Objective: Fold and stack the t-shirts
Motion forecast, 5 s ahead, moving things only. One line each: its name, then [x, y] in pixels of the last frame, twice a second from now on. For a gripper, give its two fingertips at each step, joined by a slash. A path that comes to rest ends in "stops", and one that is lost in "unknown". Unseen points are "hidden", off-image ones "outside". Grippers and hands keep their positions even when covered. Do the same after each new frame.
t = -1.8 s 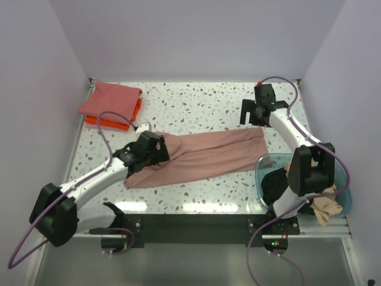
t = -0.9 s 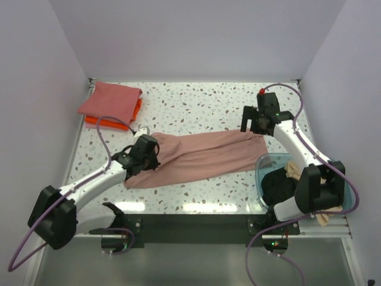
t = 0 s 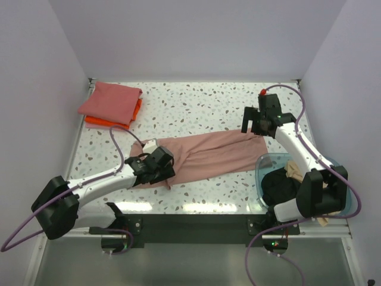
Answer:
dusty pink printed t-shirt: [196, 159] [196, 159] [196, 159] [195, 159] [193, 159] [192, 159] [194, 151] [197, 146] [192, 145] [189, 144] [189, 144]
robot's left gripper: [160, 177]/[173, 172] [145, 156]/[164, 147] [145, 160]/[155, 156] [138, 155]/[138, 155] [122, 158]/[130, 153] [135, 158]/[153, 148] [144, 160]/[162, 153] [174, 102]/[190, 97] [178, 97]/[193, 91] [178, 95]/[193, 89] [158, 108]/[177, 103]
robot's right gripper: [244, 130]/[265, 133] [226, 136]/[245, 135] [214, 143]/[233, 142] [220, 146]/[239, 144] [224, 148]/[243, 146] [216, 136]/[236, 135] [215, 142]/[233, 141] [199, 168]/[217, 168] [188, 177]/[207, 176] [198, 168]/[218, 166] [196, 186]/[213, 184]

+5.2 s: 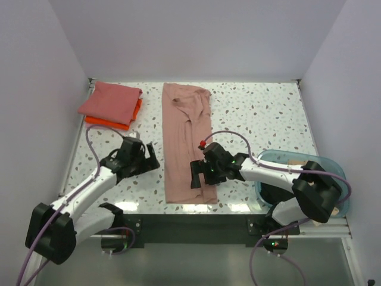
dusty pink printed t-shirt: [189, 144] [189, 144] [189, 144] [189, 144] [189, 144] [189, 144] [188, 133] [188, 123] stops
robot's left gripper: [140, 170]/[159, 164] [135, 181]/[153, 173] [136, 182]/[154, 175] [159, 194]/[175, 189] [167, 199]/[173, 197] [168, 198]/[168, 198] [169, 169]/[169, 169] [170, 135]/[170, 135] [167, 126]/[168, 126] [155, 126]/[172, 118] [157, 159]/[169, 155]
robot's right gripper: [191, 187]/[209, 183] [184, 192]/[200, 187] [177, 195]/[192, 190] [206, 196]/[224, 194] [209, 203]/[216, 204] [211, 201]/[211, 201] [208, 167]/[208, 167] [202, 130]/[203, 130] [202, 120]/[202, 120] [197, 124]/[214, 126] [205, 154]/[219, 156]

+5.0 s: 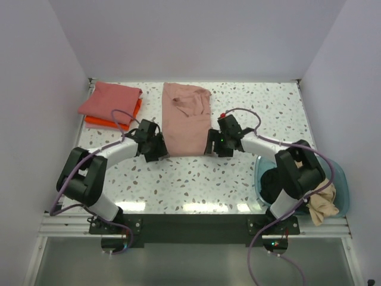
dusty pink printed t-shirt: [187, 120] [187, 120] [191, 140] [194, 137] [193, 130] [192, 128] [192, 127] [192, 127] [192, 127] [192, 127] [189, 126]
robot's left gripper: [158, 159]/[169, 155] [168, 155]/[168, 155] [168, 177]/[168, 177] [175, 155]/[175, 155] [168, 122]/[168, 122] [169, 109]/[169, 109] [157, 113]/[175, 108] [156, 125]/[174, 120] [161, 130]/[178, 126] [165, 124]/[178, 122] [173, 122]/[174, 122]
robot's right gripper: [205, 153]/[218, 156] [208, 153]/[209, 153] [217, 171]/[217, 171] [221, 161]/[221, 161] [218, 124]/[218, 125] [216, 111]/[216, 111] [207, 106]/[223, 111] [208, 124]/[223, 127] [215, 136]/[231, 136] [219, 140]/[236, 140] [225, 138]/[243, 137]

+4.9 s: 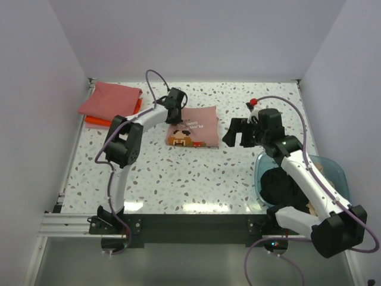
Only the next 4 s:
dusty pink printed t-shirt: [192, 127] [165, 122] [144, 114] [123, 94] [119, 92] [121, 102] [115, 100] [111, 99] [111, 99]
robot's left gripper: [175, 123]/[176, 123] [151, 112]/[151, 112] [133, 90]/[133, 90] [116, 68]/[117, 68] [109, 66]/[109, 66] [106, 80]/[106, 81] [88, 91]/[92, 92] [73, 74]/[95, 75] [129, 113]/[151, 109]
robot's right gripper: [223, 139]/[241, 138] [230, 139]/[249, 138] [232, 138]/[252, 137] [233, 138]/[253, 138] [234, 139]/[254, 139] [236, 141]/[257, 141] [237, 141]/[258, 141] [238, 136]/[259, 136] [238, 138]/[259, 140]

